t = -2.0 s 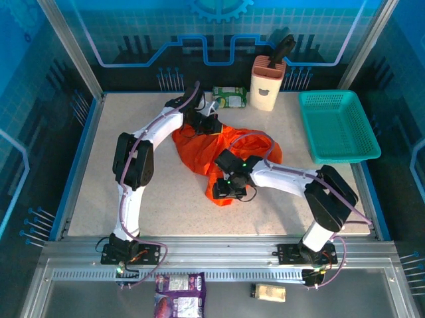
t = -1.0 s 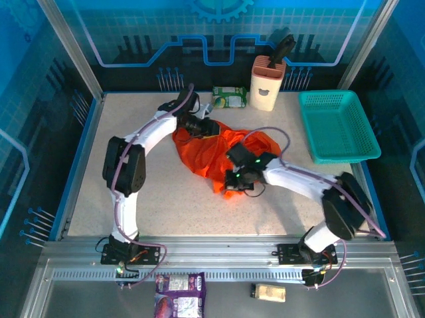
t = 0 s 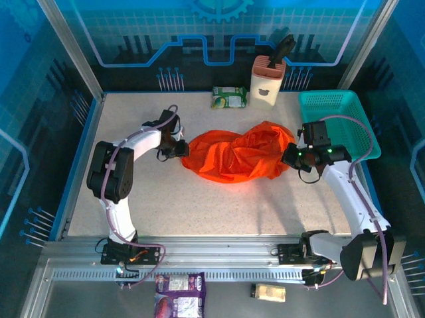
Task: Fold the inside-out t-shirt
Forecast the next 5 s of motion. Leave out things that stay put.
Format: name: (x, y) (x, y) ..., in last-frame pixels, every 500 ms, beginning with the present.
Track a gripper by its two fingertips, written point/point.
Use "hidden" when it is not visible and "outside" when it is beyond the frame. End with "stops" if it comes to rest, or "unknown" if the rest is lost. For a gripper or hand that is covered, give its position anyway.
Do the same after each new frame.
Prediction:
orange t-shirt: (240, 154) (240, 154) (238, 145) (235, 128) (236, 162) (238, 170) (239, 170) (239, 169) (229, 128) (215, 124) (216, 150)
robot's left gripper: (180, 156)/(186, 155) (178, 165)/(184, 165) (179, 159)/(180, 159) (137, 96)/(137, 96) (167, 122)/(169, 121) (176, 147)/(184, 144) (186, 162)/(193, 158) (190, 160)/(190, 160) (151, 84)/(151, 84) (124, 87)/(124, 87) (154, 168)/(154, 167)
robot's right gripper: (284, 158)/(285, 158) (285, 158)/(285, 158) (286, 154)/(287, 154) (340, 105)/(341, 105) (304, 127)/(304, 128) (299, 145)/(299, 145) (299, 143)/(299, 144) (299, 143)/(299, 143) (312, 109)/(313, 109) (319, 115)/(320, 115) (278, 182)/(282, 185)

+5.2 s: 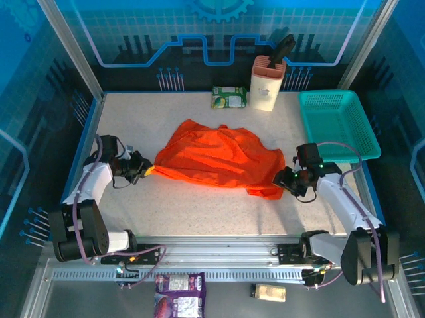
orange t-shirt: (220, 158) (220, 158) (220, 158) (220, 159) (218, 163) (216, 167) stops
robot's right gripper: (275, 183)/(284, 188) (261, 191)/(269, 192) (245, 192)/(251, 191) (246, 188)/(247, 188) (227, 197)/(233, 196) (228, 209)/(232, 208) (233, 209)/(239, 206) (235, 209)/(239, 207) (236, 209)/(240, 207) (237, 208)/(241, 206) (239, 207)/(240, 207)

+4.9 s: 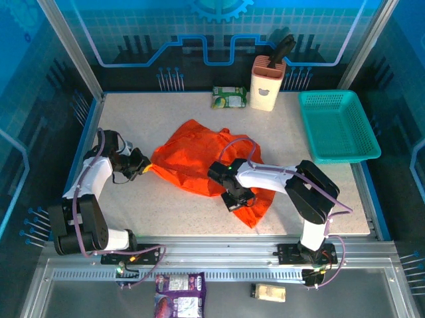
orange t-shirt: (215, 168) (215, 168) (215, 168) (215, 170) (215, 170) (233, 155) (252, 139) (221, 123) (199, 139) (148, 133) (151, 140)
robot's left gripper: (151, 165)/(151, 165) (151, 164)/(151, 164) (151, 163)/(151, 163) (151, 162)/(151, 162) (151, 162)/(151, 162) (150, 161)/(150, 161) (158, 144)/(158, 144) (126, 61)/(126, 61) (143, 89)/(143, 89) (148, 82)/(148, 81) (227, 115)/(227, 115)
robot's right gripper: (239, 207)/(239, 207) (235, 211)/(235, 211) (232, 214)/(237, 213) (252, 231)/(259, 233) (250, 229)/(254, 230) (259, 201)/(259, 201) (317, 104)/(318, 104) (306, 99)/(307, 99) (359, 73)/(360, 73) (308, 91)/(309, 91) (291, 114)/(291, 114)

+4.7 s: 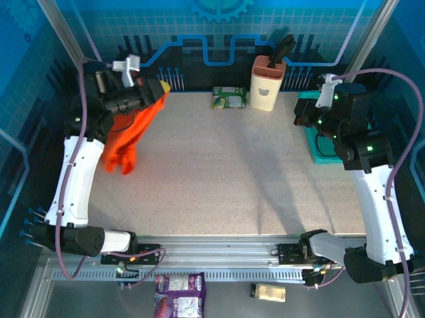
orange t-shirt: (127, 128) (162, 146) (184, 157) (186, 158) (187, 158) (187, 158) (188, 155) (188, 156) (189, 161) (192, 164) (200, 165)
robot's left gripper: (168, 87)/(168, 87) (241, 132)/(241, 132) (229, 120)/(236, 117) (169, 142)/(176, 136) (166, 162)/(172, 156) (166, 163)/(172, 158) (163, 161)/(169, 155) (163, 160)/(168, 154) (166, 143)/(171, 137) (157, 153)/(163, 148) (146, 154)/(152, 147)
robot's right gripper: (298, 102)/(299, 102) (284, 124)/(285, 124) (235, 171)/(240, 171) (180, 183)/(186, 178) (182, 189)/(184, 183) (189, 195)/(189, 193) (207, 191)/(207, 190) (240, 174)/(241, 173) (248, 164)/(253, 160) (224, 190)/(231, 189) (209, 210)/(221, 203)

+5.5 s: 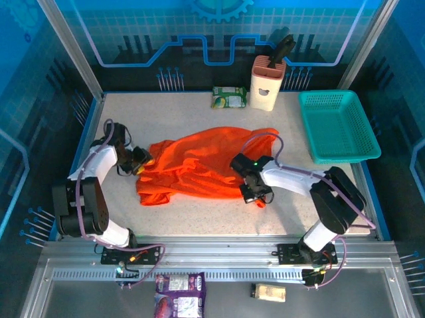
orange t-shirt: (208, 166) (231, 162) (270, 161) (224, 170) (221, 170) (219, 169) (221, 153) (223, 113) (219, 133) (217, 150) (217, 150)
robot's left gripper: (144, 168)/(150, 162) (155, 177)/(162, 172) (150, 153)/(157, 147) (140, 153)/(147, 146) (153, 176)/(162, 172) (155, 184)/(162, 182) (160, 161)/(160, 161) (131, 91)/(132, 91) (144, 171)/(147, 168) (152, 169)/(155, 166) (156, 171)/(160, 168)
robot's right gripper: (254, 197)/(254, 197) (286, 160)/(286, 160) (240, 102)/(241, 102) (171, 159)/(181, 152) (210, 148)/(223, 142) (222, 144)/(222, 144) (227, 122)/(228, 122) (276, 79)/(276, 79) (274, 176)/(286, 177) (257, 183)/(266, 183) (274, 191)/(284, 194)

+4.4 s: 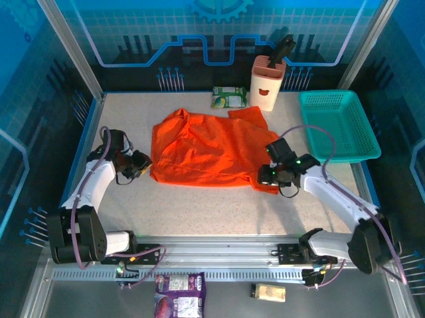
robot's left gripper: (147, 168)/(151, 164) (156, 171)/(160, 168) (156, 171)/(159, 169) (152, 166)/(158, 163) (160, 163)/(167, 160) (159, 162)/(168, 160) (163, 161)/(171, 159) (167, 159)/(175, 156) (168, 161)/(175, 158) (169, 160)/(173, 159) (171, 160)/(171, 160)
robot's right gripper: (261, 178)/(270, 179) (270, 188)/(280, 190) (273, 189)/(279, 192) (276, 190)/(276, 190) (279, 189)/(279, 189) (280, 188)/(281, 188) (282, 187)/(283, 187) (283, 185)/(283, 185) (283, 185)/(284, 185) (283, 185)/(284, 185) (278, 185)/(284, 189)

